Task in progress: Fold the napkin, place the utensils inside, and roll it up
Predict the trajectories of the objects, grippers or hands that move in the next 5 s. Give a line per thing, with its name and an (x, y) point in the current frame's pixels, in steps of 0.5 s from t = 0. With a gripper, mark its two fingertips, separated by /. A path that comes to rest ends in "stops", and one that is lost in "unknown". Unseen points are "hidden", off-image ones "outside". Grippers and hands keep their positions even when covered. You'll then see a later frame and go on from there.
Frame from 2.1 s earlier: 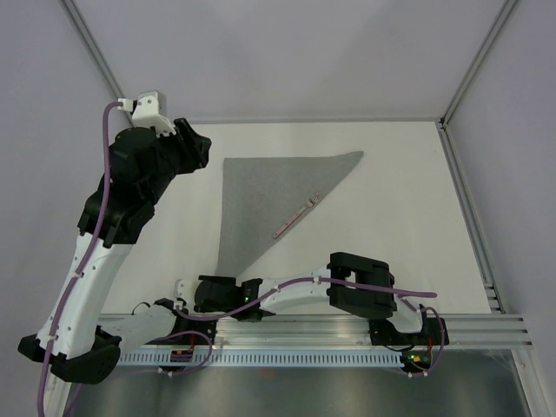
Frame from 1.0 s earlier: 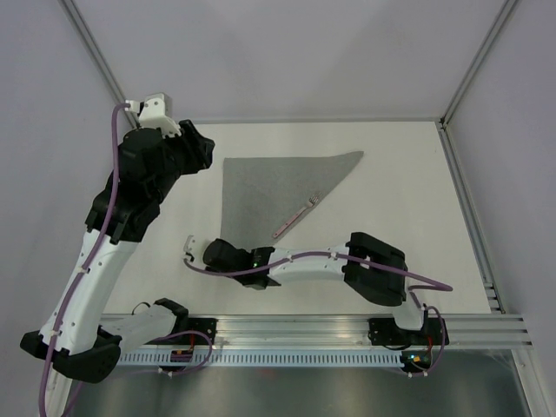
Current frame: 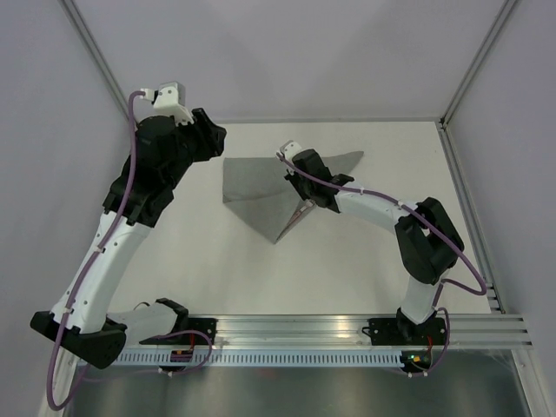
robot's left gripper: (207, 132)/(224, 130) (212, 132)/(228, 130) (216, 135)/(232, 133) (220, 139)/(236, 137) (224, 138)/(240, 136) (229, 138)/(245, 137) (230, 139)/(246, 138) (231, 140)/(247, 139) (233, 141)/(249, 140) stops
robot's right gripper: (303, 184)/(303, 184) (315, 185)/(315, 185) (321, 185)/(321, 185) (321, 189)/(324, 187) (333, 166)/(346, 162) (351, 160)/(365, 161) (351, 161)/(364, 165) (350, 158)/(360, 162) (352, 160)/(356, 161) (354, 155)/(354, 155) (326, 155)/(326, 155)

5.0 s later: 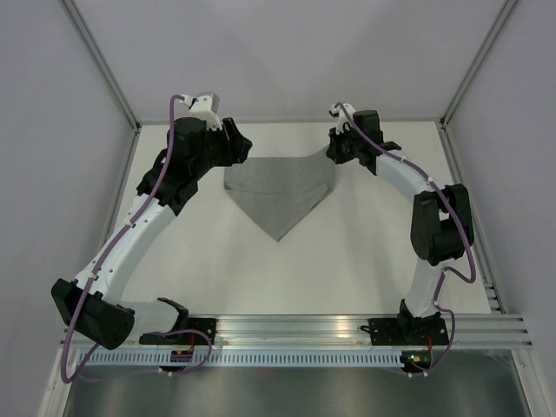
robot's left gripper: (235, 143)/(250, 142) (236, 143)/(251, 142) (236, 146)/(250, 144) (239, 175)/(246, 174) (278, 196)/(278, 196) (312, 184)/(312, 184) (318, 185)/(318, 185) (322, 185)/(322, 185) (322, 188)/(322, 188) (322, 186)/(322, 186) (309, 194)/(309, 194)
robot's right gripper: (328, 153)/(328, 153) (307, 175)/(307, 175) (301, 182)/(301, 182) (305, 171)/(305, 171) (307, 169)/(307, 169) (312, 159)/(312, 159) (317, 157)/(317, 157) (319, 156)/(319, 156) (320, 153)/(320, 153) (319, 156)/(319, 156) (318, 159)/(318, 159)

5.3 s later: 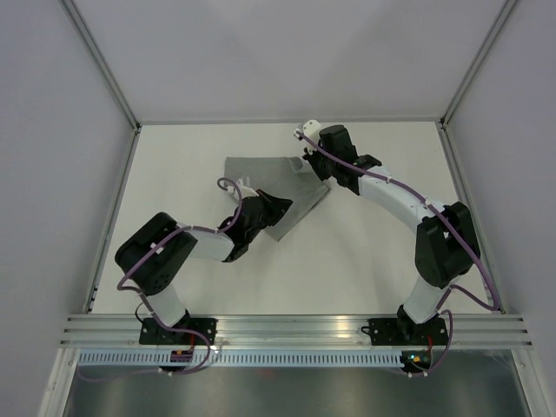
robot's left gripper: (291, 200)/(291, 200) (268, 186)/(268, 186) (259, 182)/(260, 182) (260, 182)/(261, 181) (254, 181)/(260, 178) (271, 186)/(286, 185) (283, 213)/(299, 215) (288, 218)/(301, 218) (295, 216)/(295, 216) (289, 210)/(289, 210) (286, 214)/(286, 214)
robot's right gripper: (317, 165)/(317, 165) (304, 182)/(304, 182) (294, 201)/(294, 201) (286, 215)/(293, 204) (277, 193)/(287, 182) (312, 170)/(321, 164) (315, 176)/(323, 171) (316, 176)/(324, 171) (319, 177)/(327, 173) (321, 182)/(327, 179) (329, 192)/(333, 190)

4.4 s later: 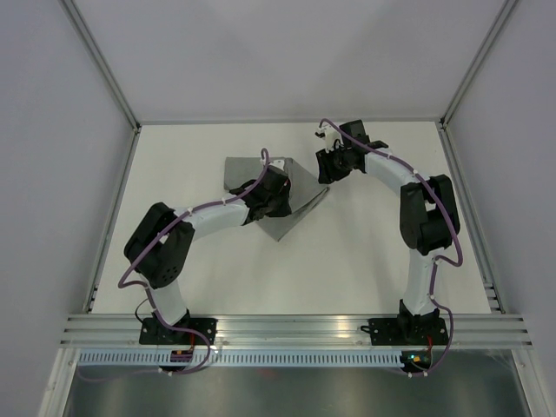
robot's left gripper: (289, 210)/(289, 210) (286, 214)/(286, 214) (287, 214)/(287, 214) (289, 211)/(289, 211) (291, 215)/(291, 215) (286, 224)/(286, 224) (286, 223)/(286, 223) (287, 223)/(287, 223) stops
robot's right gripper: (320, 181)/(327, 177) (329, 190)/(333, 188) (324, 196)/(326, 195) (322, 201)/(325, 200) (324, 191)/(327, 190) (321, 180)/(328, 177) (317, 190)/(326, 185) (318, 197)/(324, 194) (318, 195)/(321, 194) (316, 200)/(323, 196) (314, 194)/(322, 191)

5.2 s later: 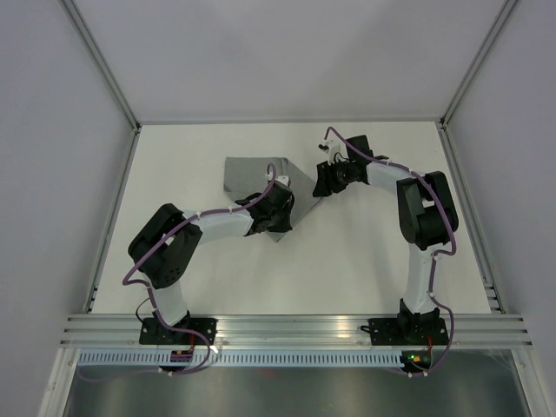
robot's left gripper: (289, 226)/(289, 226) (288, 226)/(288, 226) (285, 224)/(288, 224) (278, 207)/(292, 211) (298, 208)/(312, 220) (301, 212)/(311, 226) (302, 215)/(309, 227) (305, 212)/(311, 223) (307, 216)/(310, 221) (307, 217)/(307, 217) (306, 218)/(306, 218)
robot's right gripper: (314, 194)/(321, 191) (317, 196)/(320, 195) (319, 196)/(320, 195) (321, 197)/(323, 197) (323, 197)/(324, 197) (320, 199)/(329, 195) (326, 182)/(336, 178) (344, 166)/(355, 164) (351, 165)/(362, 163) (356, 163)/(367, 162) (356, 162)/(366, 161)

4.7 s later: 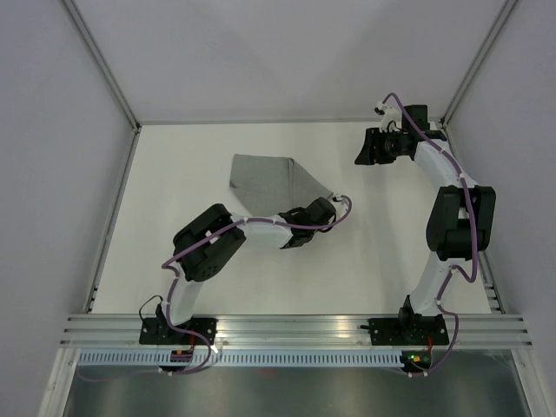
grey cloth napkin: (277, 191) (277, 192) (276, 194) (277, 199) (280, 207) stops
robot's left gripper: (307, 217)/(307, 217) (305, 219)/(305, 219) (303, 223)/(303, 223) (304, 229)/(304, 229) (307, 241)/(307, 241) (304, 237)/(306, 239) (302, 223)/(309, 232) (270, 190)/(281, 195) (264, 187)/(276, 190) stops
robot's right gripper: (356, 162)/(366, 160) (357, 164)/(367, 163) (355, 174)/(364, 171) (357, 187)/(365, 181) (357, 194)/(366, 188) (346, 199)/(354, 190) (346, 199)/(355, 189) (325, 226)/(329, 210) (315, 243)/(316, 225) (308, 247)/(308, 229) (302, 241)/(302, 226)

